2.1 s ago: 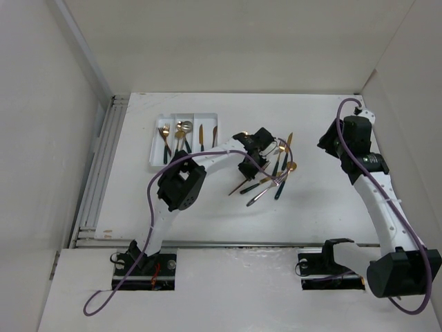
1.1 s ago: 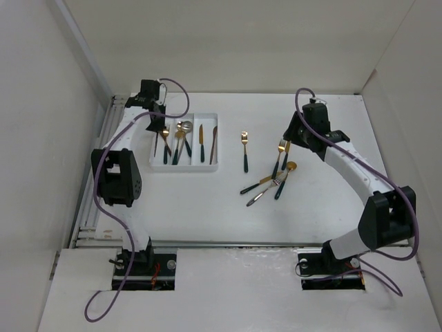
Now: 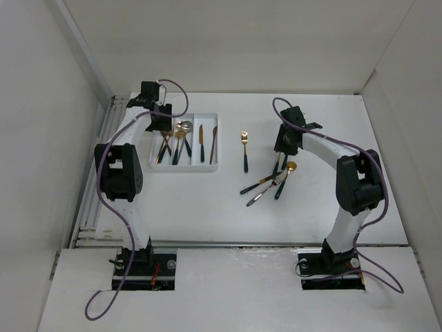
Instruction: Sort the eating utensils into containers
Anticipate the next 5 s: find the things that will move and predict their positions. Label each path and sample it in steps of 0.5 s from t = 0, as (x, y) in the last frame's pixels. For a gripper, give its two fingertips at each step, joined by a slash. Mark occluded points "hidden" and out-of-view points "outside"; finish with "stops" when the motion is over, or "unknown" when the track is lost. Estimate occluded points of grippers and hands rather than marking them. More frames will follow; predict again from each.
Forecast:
gold fork with green handle: (278, 158) (278, 158) (277, 157) (267, 141) (247, 119) (233, 119) (224, 120) (201, 129) (178, 137) (164, 142) (164, 142)
gold fork with green handle: (245, 151) (245, 151) (245, 151) (245, 151) (245, 151) (245, 151) (245, 151) (245, 151) (245, 151) (246, 147) (248, 128)
robot's left gripper: (154, 130)/(168, 131) (162, 124)/(177, 126) (161, 124)/(176, 125) (176, 121)/(192, 125) (227, 126)/(241, 137) (227, 128)/(238, 134) (227, 133)/(229, 135) (165, 137)/(168, 137) (162, 149)/(168, 149) (157, 144)/(169, 144) (152, 130)/(166, 130)
robot's right gripper: (278, 151)/(285, 153) (276, 160)/(283, 162) (277, 160)/(277, 160) (274, 143)/(274, 143) (238, 120)/(238, 120) (231, 121)/(231, 121) (228, 121)/(228, 121) (223, 125)/(234, 129) (236, 136)/(248, 140) (239, 157)/(251, 158) (244, 157)/(245, 157)

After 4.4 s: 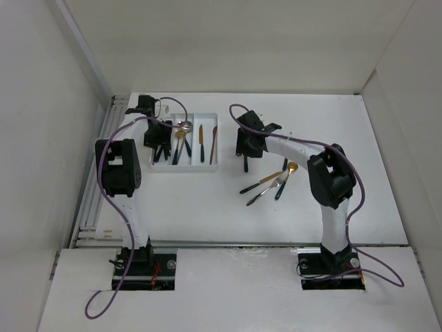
gold fork with green handle: (245, 151) (247, 133) (249, 114) (249, 96) (235, 105) (232, 114) (222, 120) (180, 129) (165, 137) stops
robot's left gripper: (158, 148)/(170, 148) (153, 132)/(167, 132) (155, 124)/(172, 127) (199, 129)/(211, 137) (221, 129)/(232, 140) (227, 135)/(230, 138) (216, 139)/(218, 140) (168, 144)/(171, 144) (158, 152)/(167, 152) (155, 146)/(168, 146) (152, 132)/(168, 132)
robot's right gripper: (239, 155)/(251, 156) (242, 159)/(248, 159) (246, 154)/(247, 154) (245, 105)/(245, 106) (229, 118)/(230, 118) (227, 125)/(228, 125) (221, 125)/(232, 130) (241, 128)/(255, 133) (268, 133)/(282, 139) (283, 152)/(292, 155) (284, 156)/(293, 158)

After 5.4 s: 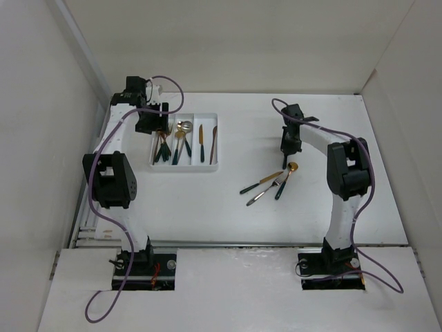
gold knife with green handle: (287, 150) (241, 131) (207, 126) (206, 141) stops
gold knife with green handle: (261, 183) (261, 183) (261, 183) (261, 183) (261, 183) (261, 182) (261, 180) (256, 165) (214, 111) (206, 135) (206, 140)
robot's left gripper: (153, 133)/(168, 133) (173, 122)/(191, 126) (151, 117)/(173, 120) (150, 117)/(172, 120) (210, 129)/(226, 143) (247, 180)/(254, 193) (251, 182)/(254, 188) (250, 174)/(251, 175) (210, 118)/(213, 118) (204, 144)/(206, 144) (198, 143)/(210, 142)
robot's right gripper: (288, 154)/(288, 154) (260, 113)/(260, 113) (208, 132)/(208, 132) (201, 139)/(212, 139) (296, 101)/(309, 109) (307, 126)/(321, 134) (312, 125)/(326, 133) (313, 126)/(327, 134) (311, 129)/(325, 137) (307, 137)/(320, 147) (291, 177)/(297, 182)

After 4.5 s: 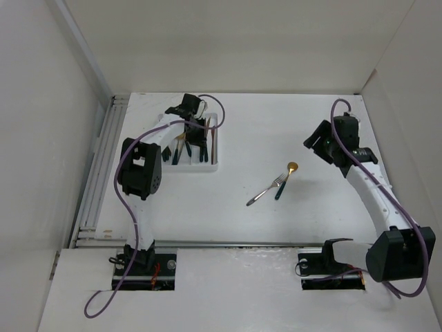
gold spoon with green handle: (285, 180) (282, 179) (279, 178) (276, 177) (277, 176) (277, 172) (279, 161) (262, 137) (244, 114) (205, 116) (185, 136)
robot's left gripper: (203, 146)/(206, 145) (199, 140)/(210, 139) (197, 131)/(209, 130) (197, 131)/(209, 130) (196, 132)/(208, 131) (195, 131)/(207, 131) (206, 128)/(220, 131) (239, 124)/(250, 135) (241, 131)/(243, 133) (205, 132)/(208, 133) (185, 152)/(188, 152)
robot's right gripper: (305, 142)/(318, 151) (290, 179)/(296, 184) (277, 183)/(283, 186) (268, 175)/(278, 179) (271, 177)/(278, 180) (273, 181)/(273, 181) (277, 163)/(279, 163) (252, 121)/(254, 122) (241, 119)/(242, 120) (235, 122)/(244, 126) (242, 139)/(261, 147)

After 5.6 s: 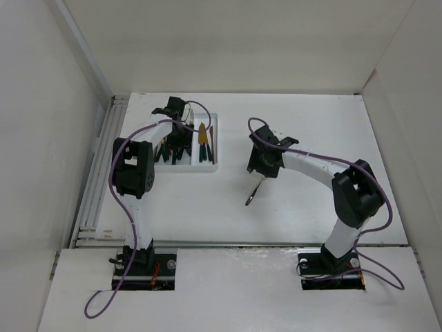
silver fork: (259, 185) (259, 185) (256, 178) (238, 128) (232, 118) (231, 121) (213, 117) (183, 126) (169, 140) (171, 144) (171, 144)
robot's left gripper: (178, 151)/(188, 152) (174, 132)/(185, 133) (179, 132)/(193, 134) (221, 130)/(230, 141) (225, 131)/(233, 140) (225, 132)/(233, 140) (226, 137)/(227, 137) (164, 146)/(165, 146) (161, 151)/(169, 151) (136, 115)/(152, 115) (73, 123)/(91, 117)
robot's right gripper: (252, 171)/(266, 175) (256, 184)/(267, 187) (258, 183)/(258, 183) (236, 122)/(236, 122) (231, 117)/(231, 117) (232, 118)/(232, 118) (226, 118)/(230, 121) (228, 122)/(238, 127) (236, 120)/(246, 125) (274, 104)/(292, 113) (336, 94)/(357, 112)

